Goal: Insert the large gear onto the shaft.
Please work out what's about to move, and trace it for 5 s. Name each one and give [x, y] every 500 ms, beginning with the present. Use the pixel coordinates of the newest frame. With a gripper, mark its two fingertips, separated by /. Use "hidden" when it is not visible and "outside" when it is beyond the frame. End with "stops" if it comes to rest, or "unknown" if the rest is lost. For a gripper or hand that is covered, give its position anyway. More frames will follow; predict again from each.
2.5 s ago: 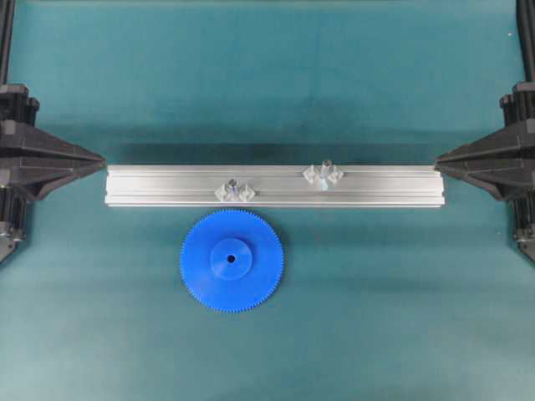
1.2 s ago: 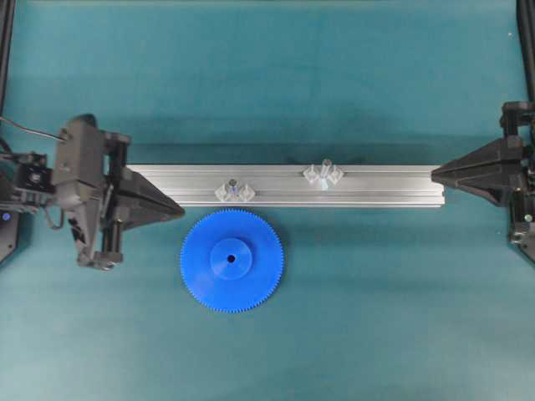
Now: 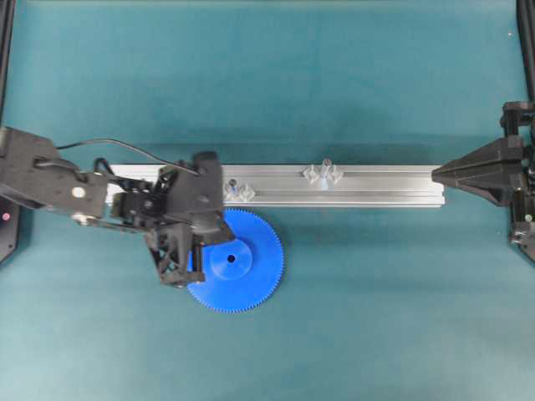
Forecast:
left black gripper: [234, 239]/[234, 236] [235, 246]/[235, 242] [232, 256]/[232, 250] [231, 258]/[232, 252] [230, 261]/[232, 252] [229, 273]/[233, 243] [229, 284]/[234, 233] stops

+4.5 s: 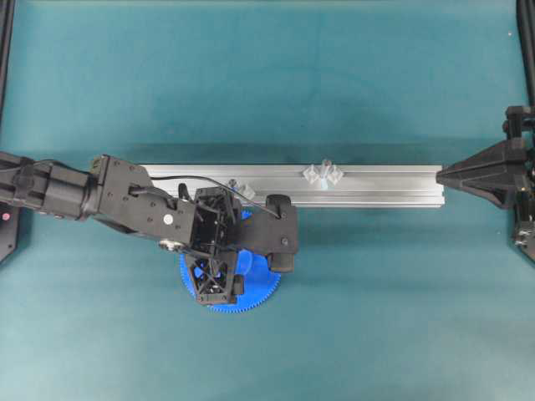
large blue gear: [232, 261] [232, 261] [230, 260] [227, 259] [233, 255] [255, 220] [289, 168] [327, 152] [337, 151] [327, 159] [325, 164]
left black gripper: [234, 283]/[236, 231] [233, 283]/[235, 231] [230, 281]/[233, 236] [227, 277]/[230, 239] [232, 273]/[235, 236] [253, 240]/[257, 201] [287, 188]/[291, 148] [326, 172]/[330, 132] [336, 171]/[339, 131] [325, 178]/[328, 140] [324, 183]/[327, 144]

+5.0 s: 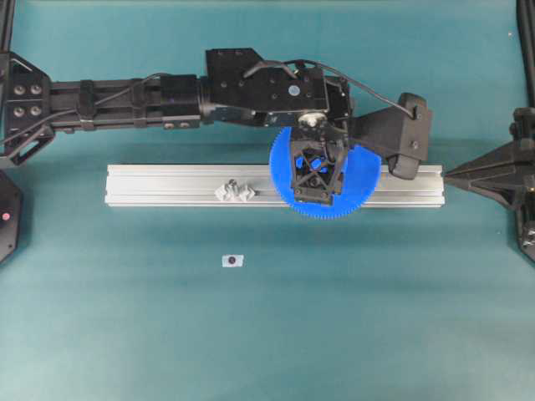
left black gripper: [324, 183]/[327, 145] [326, 181]/[329, 142] [325, 180]/[329, 142] [325, 180]/[329, 142] [326, 180]/[329, 142] [326, 181]/[329, 141] [327, 183]/[329, 139] [328, 184]/[330, 136] [330, 182]/[329, 132] [326, 179]/[324, 128] [326, 179]/[323, 128]
right black gripper: [442, 175]/[442, 180] [445, 164]/[445, 169] [448, 158]/[448, 162] stops

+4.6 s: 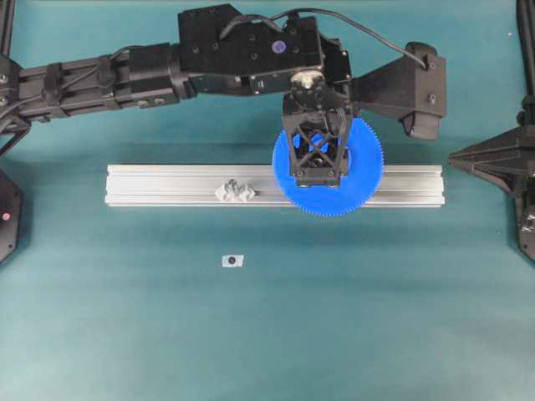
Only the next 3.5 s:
left black gripper: [325, 178]/[323, 127] [326, 180]/[324, 129] [328, 180]/[326, 129] [333, 180]/[331, 129] [336, 181]/[334, 130] stops

